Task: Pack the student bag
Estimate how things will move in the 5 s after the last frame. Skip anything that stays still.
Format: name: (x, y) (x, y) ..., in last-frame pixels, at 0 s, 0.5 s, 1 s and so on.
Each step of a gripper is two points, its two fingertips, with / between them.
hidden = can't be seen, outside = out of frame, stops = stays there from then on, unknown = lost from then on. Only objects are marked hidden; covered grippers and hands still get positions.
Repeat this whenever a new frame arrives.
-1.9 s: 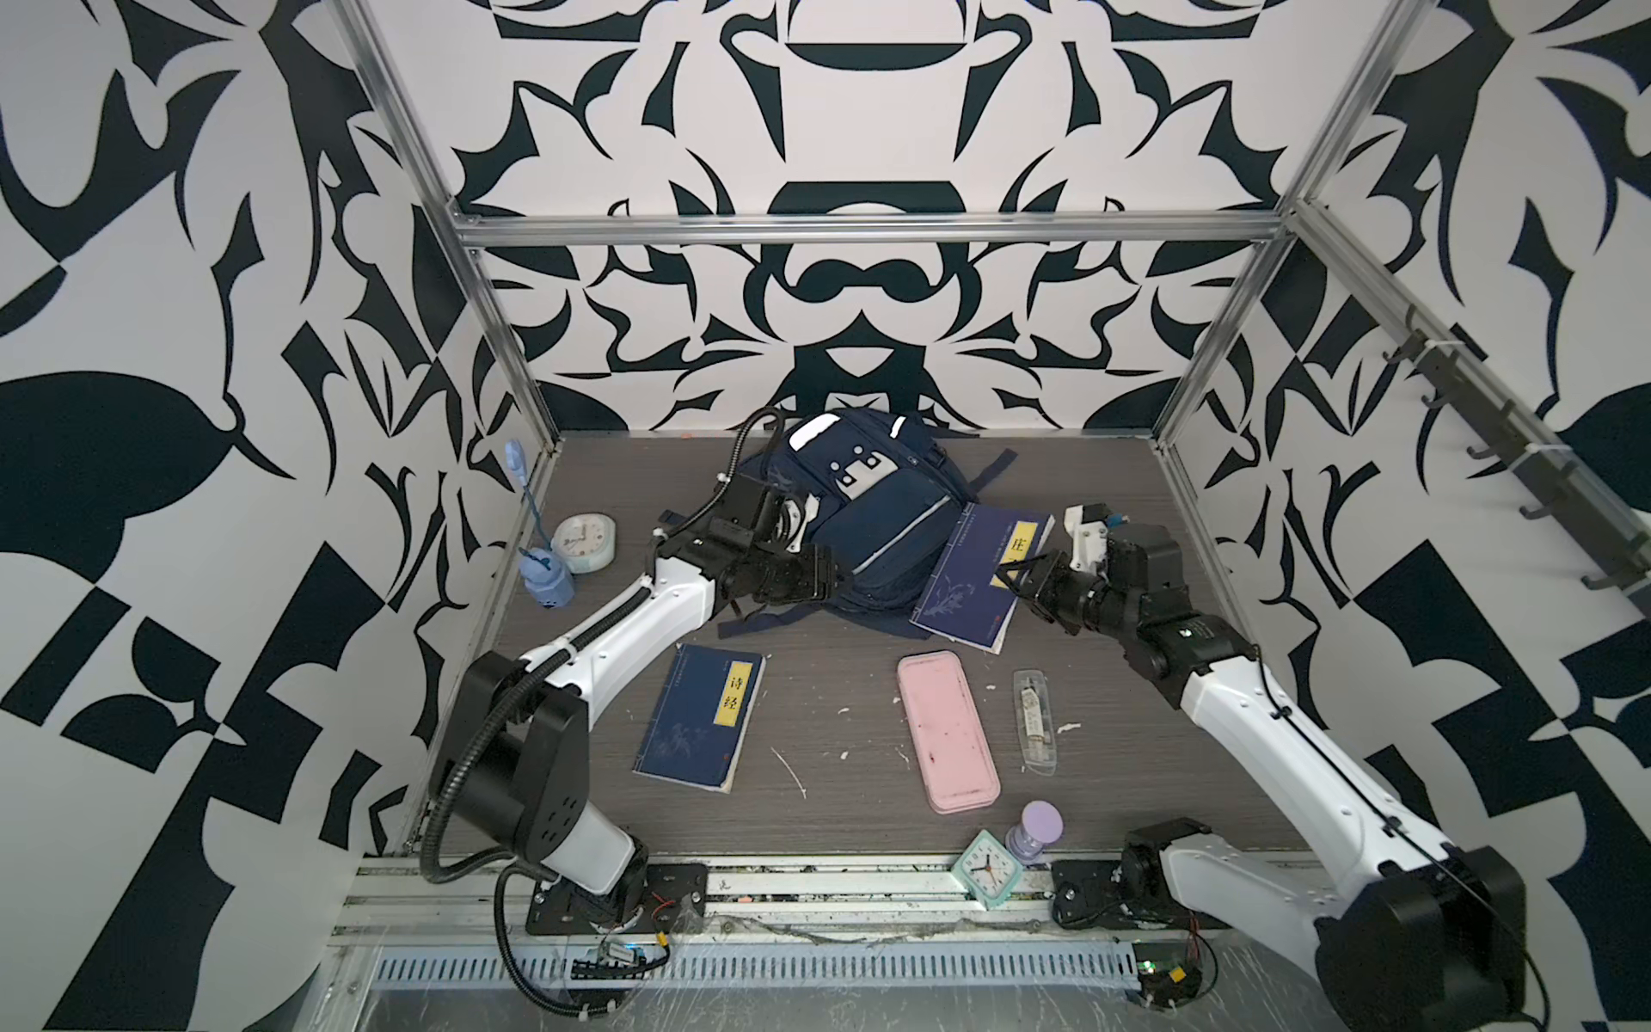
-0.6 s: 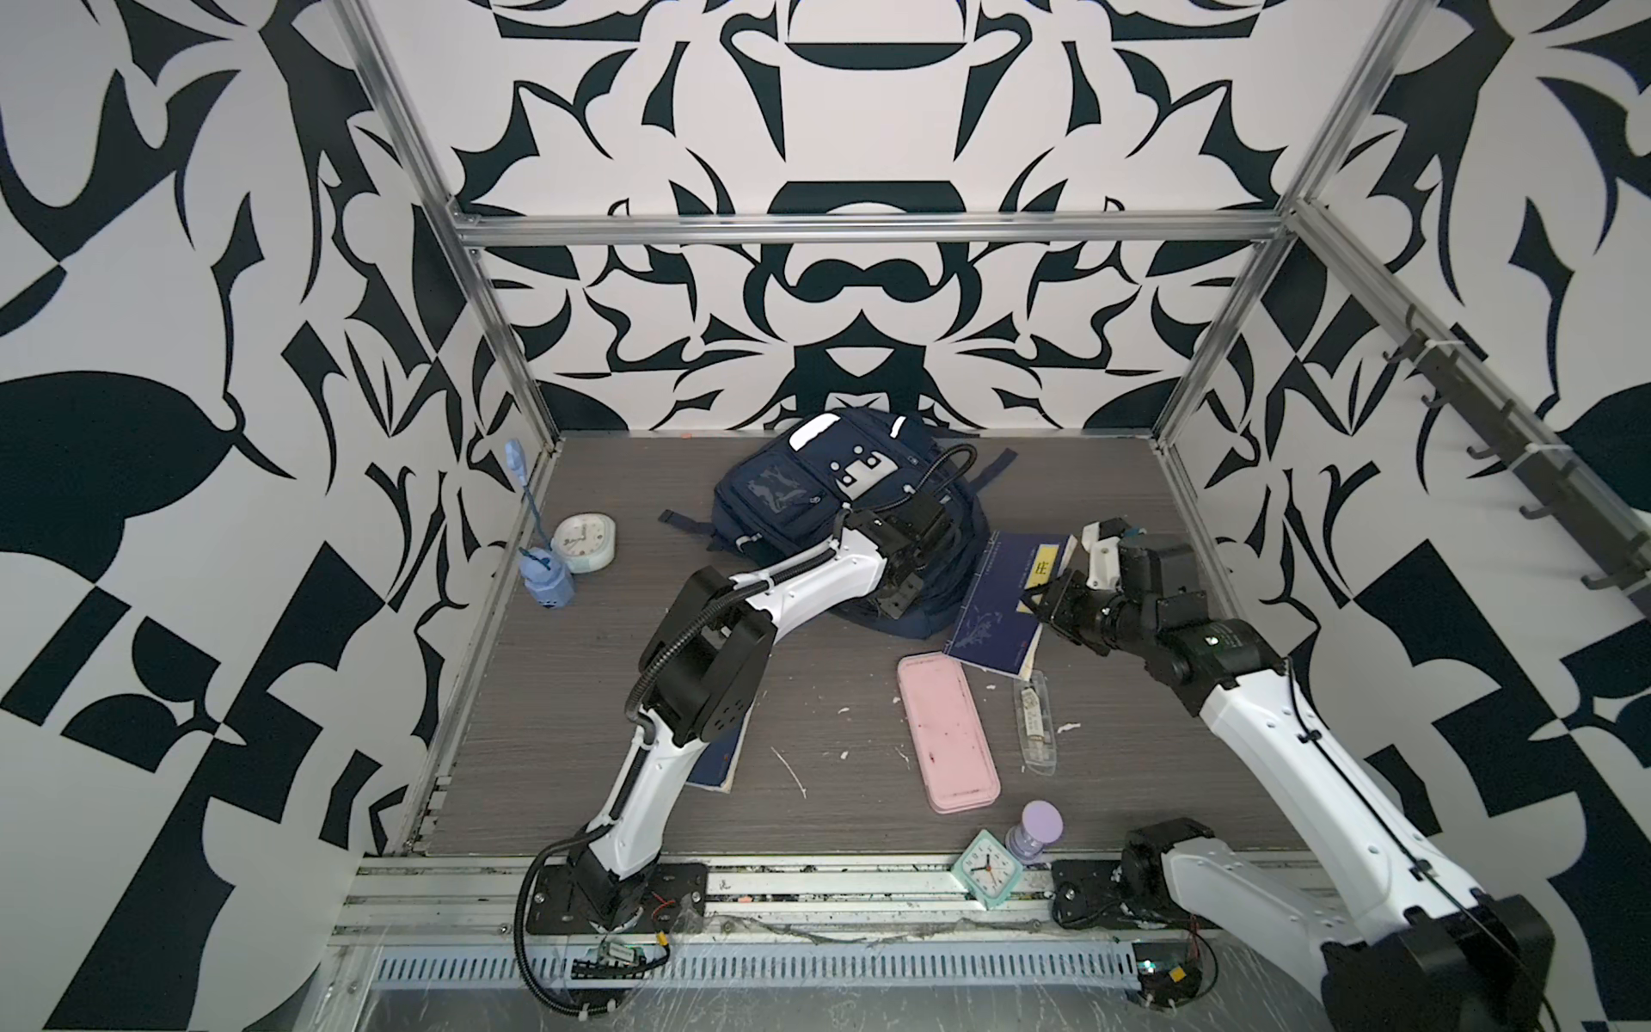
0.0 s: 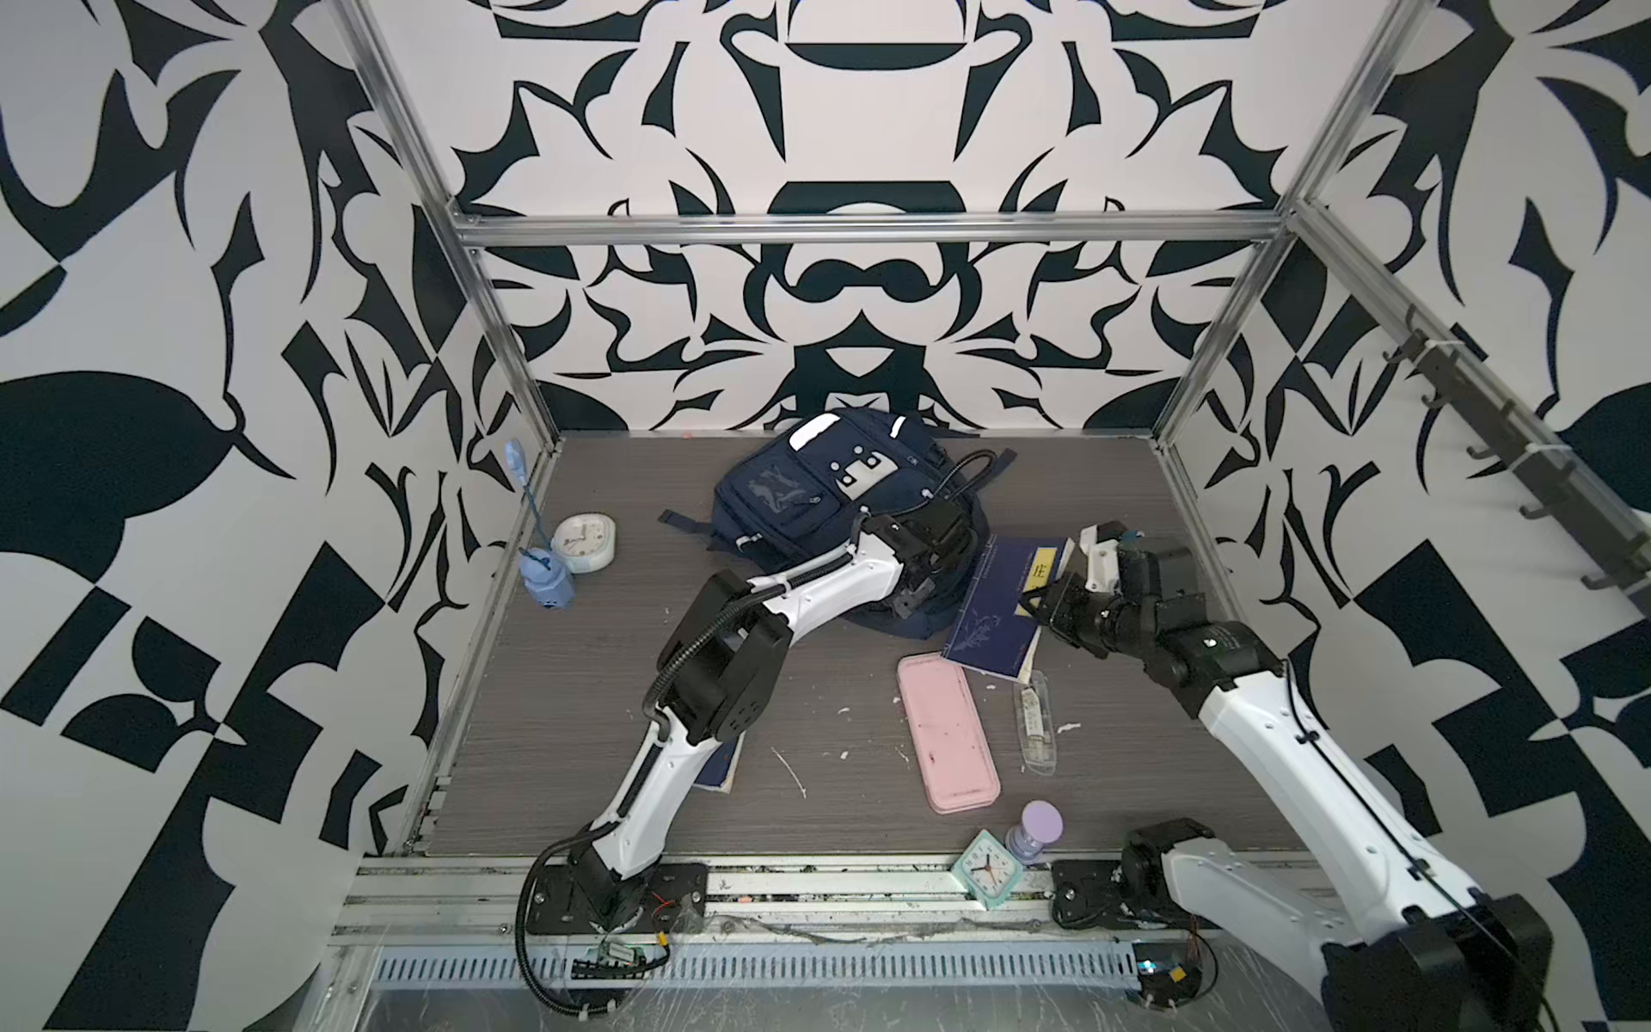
indigo book with yellow label: (1006, 606) (998, 599) (985, 588) (952, 551) (926, 521) hidden hidden hidden hidden hidden hidden
left gripper: (947, 580)/(954, 570) (907, 527)/(913, 519) (873, 486)/(878, 478) (870, 489)/(873, 481) (872, 491)/(875, 483) (872, 491)/(875, 483) (873, 484)/(876, 476) (878, 492)/(881, 484) (882, 501)/(886, 494) (880, 519)/(885, 506) (859, 539)/(862, 521)
right gripper: (1019, 596)/(1022, 606) (1012, 590)/(1014, 601) (1001, 580)/(1004, 591) (967, 546)/(971, 557) (930, 518)/(932, 528) (911, 518)/(914, 530) (914, 528)/(922, 547) (933, 552)/(943, 568) (968, 593)/(978, 609) (952, 611)/(965, 630) (924, 622)/(936, 642)

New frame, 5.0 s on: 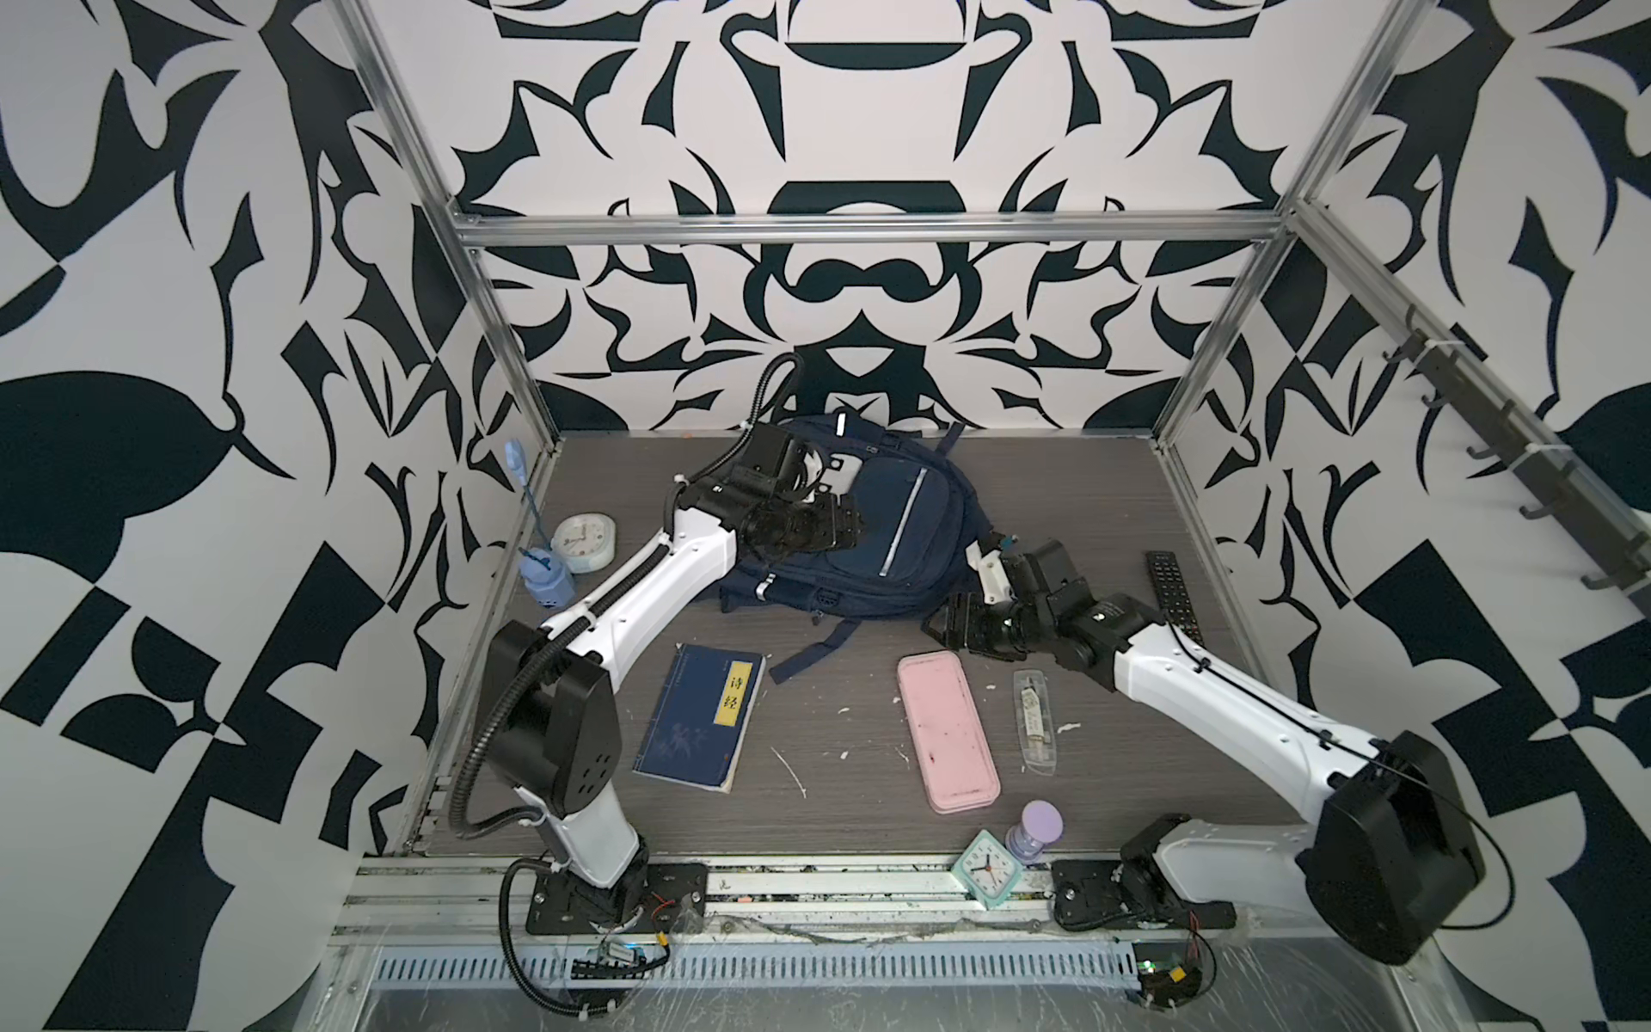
blue book with yellow label: (702, 717) (702, 717) (702, 717) (706, 717) (717, 720) (734, 721) (748, 721) (758, 720) stops
left gripper: (859, 539)/(862, 521) (720, 658)/(727, 635) (679, 681)/(693, 655) (677, 688)/(695, 664) (687, 704)/(706, 681) (703, 716)/(723, 691) (718, 719)/(738, 693) (728, 716)/(747, 691) (734, 712)/(749, 688) (734, 713)/(746, 689) (717, 728)/(735, 702)
right gripper: (924, 622)/(936, 642) (864, 668)/(877, 686) (816, 684)/(832, 702) (781, 674)/(794, 692) (777, 649)/(788, 667) (793, 656)/(803, 674) (786, 680)/(796, 697) stops

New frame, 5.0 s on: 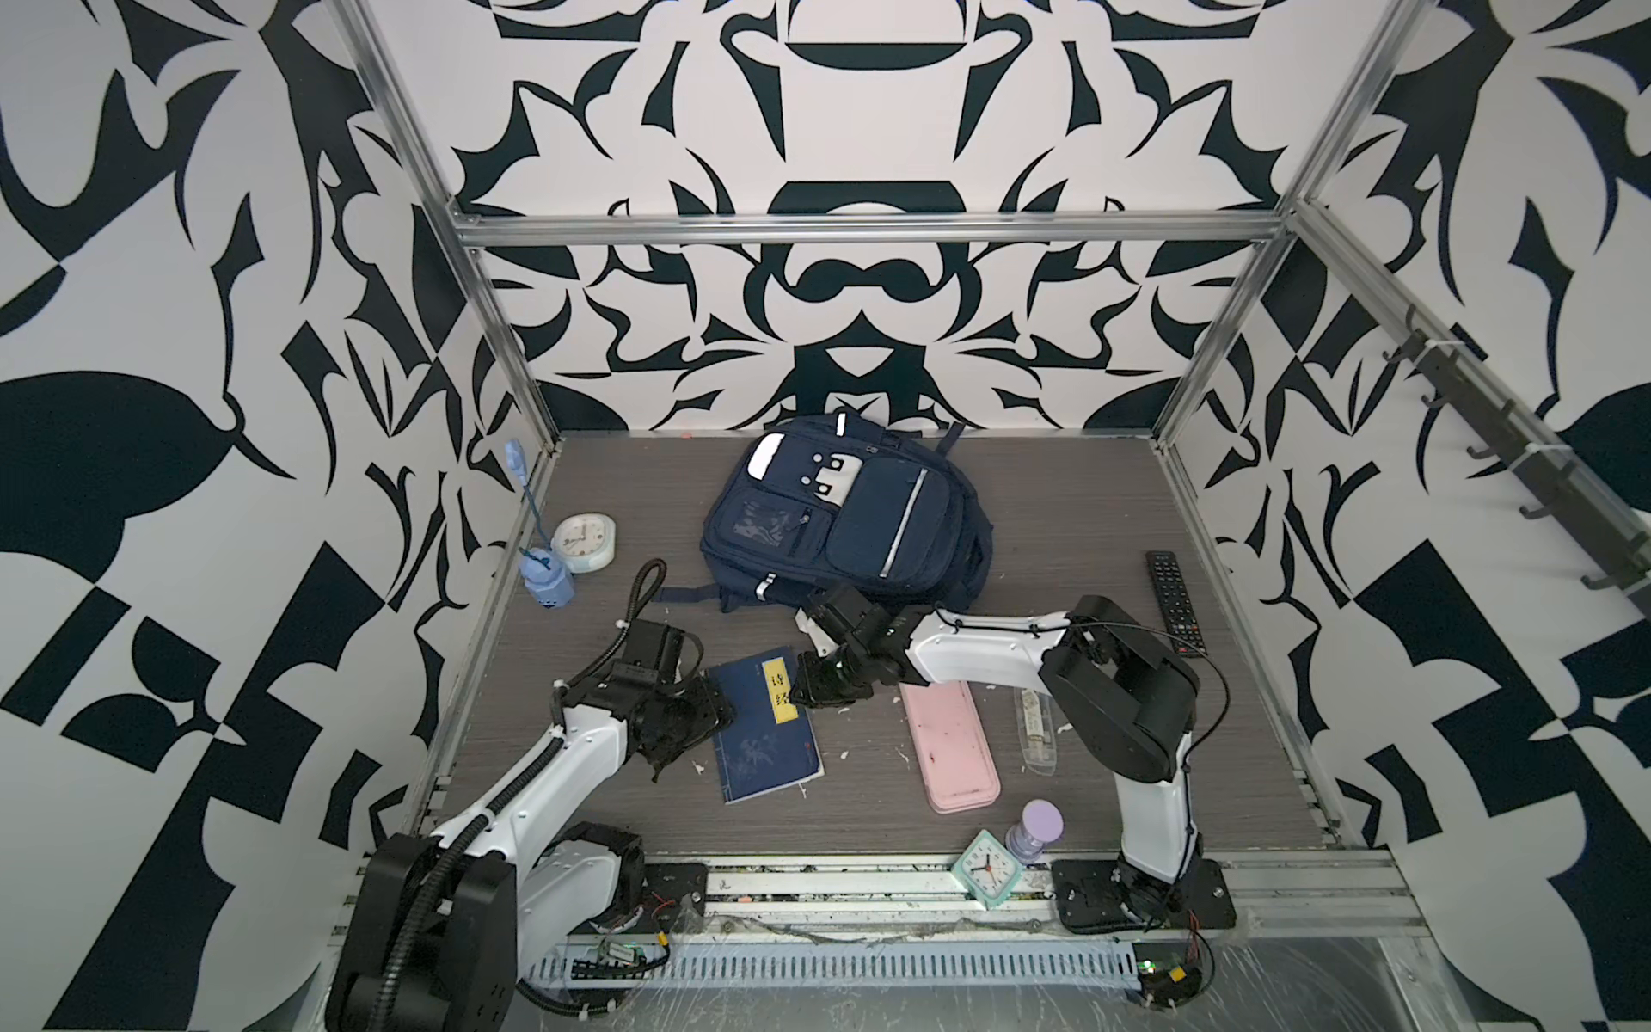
blue book with yellow label: (764, 722) (766, 722) (775, 719) (768, 722) (761, 725) (761, 725) (763, 723) (770, 715) (778, 701) (785, 682) (801, 657)
left gripper: (717, 728)/(735, 702) (725, 717)/(746, 694) (730, 720)/(746, 699) (736, 714)/(750, 691) (732, 708)/(746, 685) (722, 719)/(739, 697) (720, 726)/(739, 705) (735, 714)/(753, 693) (754, 701)/(766, 683) (767, 685)/(777, 671) (788, 658)/(797, 645)
right gripper: (787, 689)/(797, 704) (787, 689)/(797, 704) (790, 686)/(800, 701) (790, 685)/(801, 701) (789, 688)/(800, 703) (791, 693)/(801, 708) (793, 697)/(803, 712) (797, 696)/(806, 711) (798, 694)/(805, 709) (803, 681)/(810, 697) (822, 650)/(830, 665)

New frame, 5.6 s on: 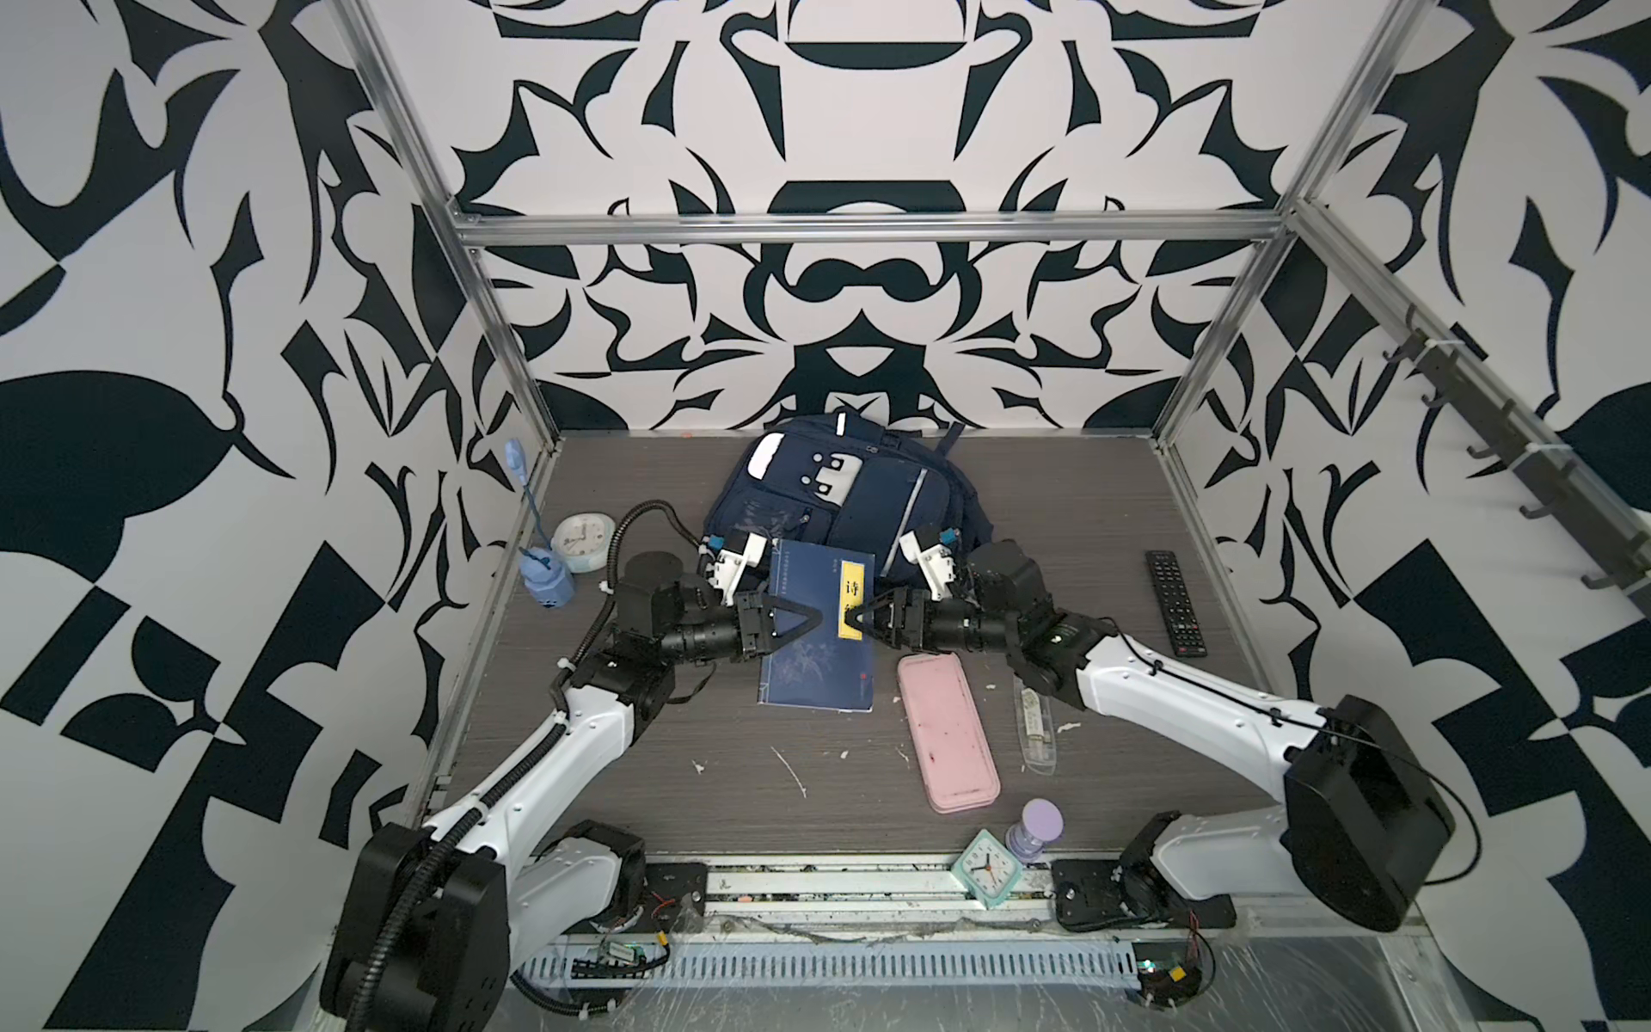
blue book with yellow label: (820, 627) (822, 624) (822, 628) (830, 632) (909, 615) (1003, 593) (1050, 619) (1037, 615) (1025, 610) (1002, 593) (966, 579)
left gripper: (813, 624)/(820, 614) (815, 622)/(823, 611) (817, 623)/(824, 613) (812, 622)/(824, 607) (821, 601)/(829, 583) (836, 575)/(836, 557) (929, 562)/(939, 550) (917, 536)/(926, 526) (906, 510)/(914, 502) (879, 515)/(887, 507) (864, 521)/(869, 513)
right gripper: (846, 611)/(854, 627) (830, 608)/(839, 620) (828, 613)/(835, 623) (838, 617)/(843, 627) (919, 602)/(924, 612) (1016, 583)/(1022, 593) (1060, 609)/(1063, 619) (1048, 604)/(1051, 615) (1035, 600)/(1040, 610) (1015, 583)/(1020, 593) (978, 569)/(983, 579)

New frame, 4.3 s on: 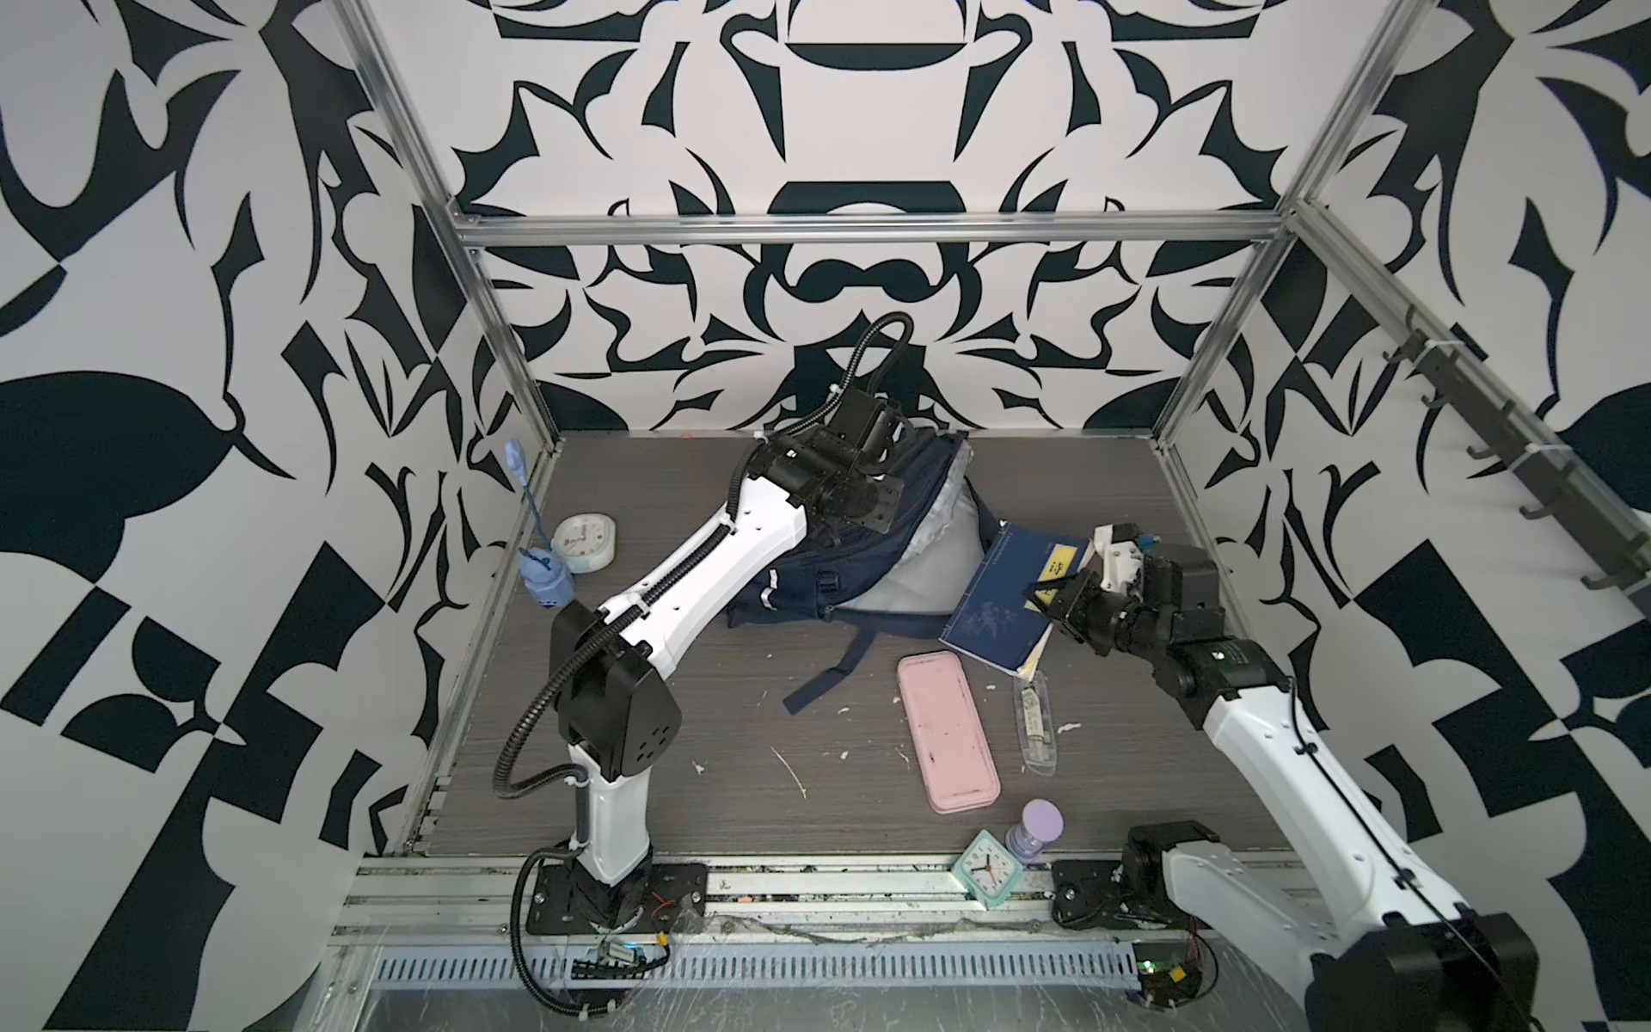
blue book with yellow label: (1011, 601) (988, 580) (934, 578) (885, 547) hidden hidden hidden hidden hidden hidden hidden
left gripper: (887, 511)/(895, 503) (867, 521)/(875, 513) (859, 521)/(862, 513) (849, 516)/(851, 508) (849, 519)/(851, 511) (843, 516)/(846, 508) (839, 514)/(842, 506) (853, 530)/(856, 523) (864, 560)/(867, 549) (843, 599)/(849, 580) (782, 640)/(789, 622)
right gripper: (1024, 591)/(1029, 601) (1001, 570)/(1006, 580) (944, 568)/(949, 578) (908, 547)/(913, 557) (900, 539)/(905, 550) (900, 544)/(908, 560) (896, 560)/(908, 576) (923, 573)/(935, 589) (932, 618)/(945, 634) (900, 660)/(916, 679) (815, 671)/(831, 689)

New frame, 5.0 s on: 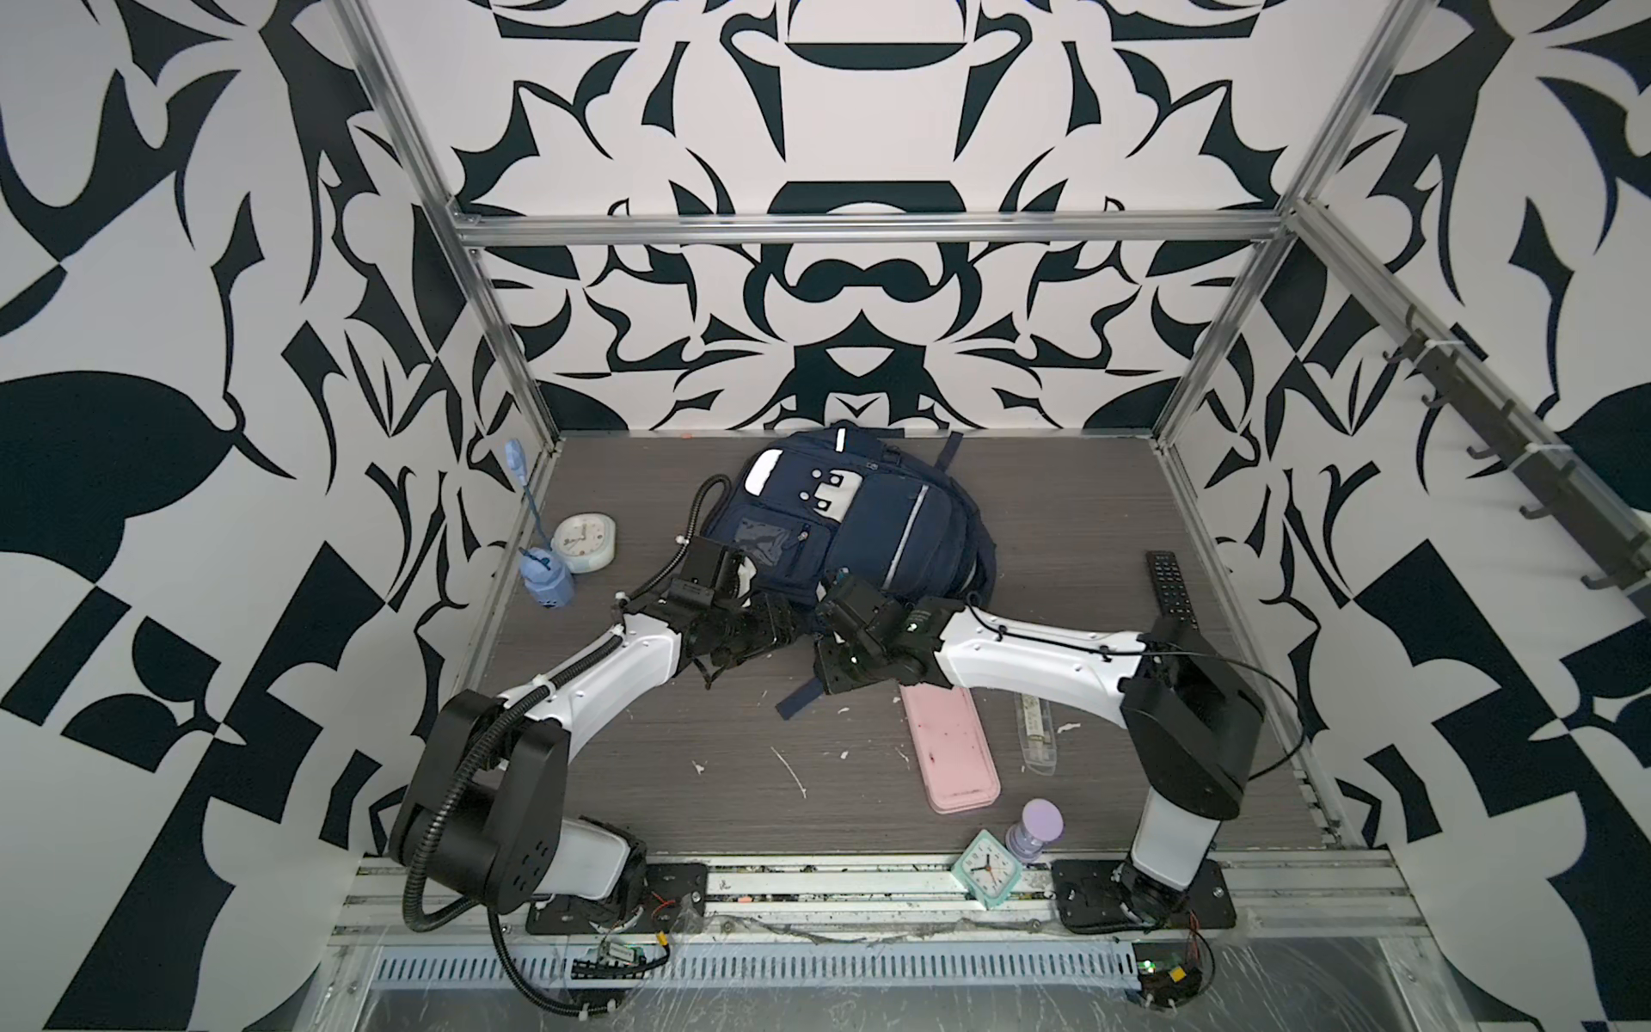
left gripper: (782, 640)/(789, 622) (758, 635)/(769, 617) (761, 619)/(769, 604) (764, 605)/(771, 595) (763, 601)/(768, 593) (761, 601)/(767, 593) (761, 601)/(767, 593) (763, 601)/(768, 593) (758, 602)/(764, 594) (746, 604)/(751, 596) (746, 596)/(751, 588)
right gripper: (815, 671)/(831, 689) (795, 655)/(808, 671) (795, 650)/(808, 666) (784, 622)/(796, 639) (770, 581)/(779, 593) (760, 572)/(768, 580) (766, 578)/(774, 586) (786, 593)/(793, 600) (833, 603)/(841, 610) (924, 606)/(931, 614) (916, 604)/(924, 611)

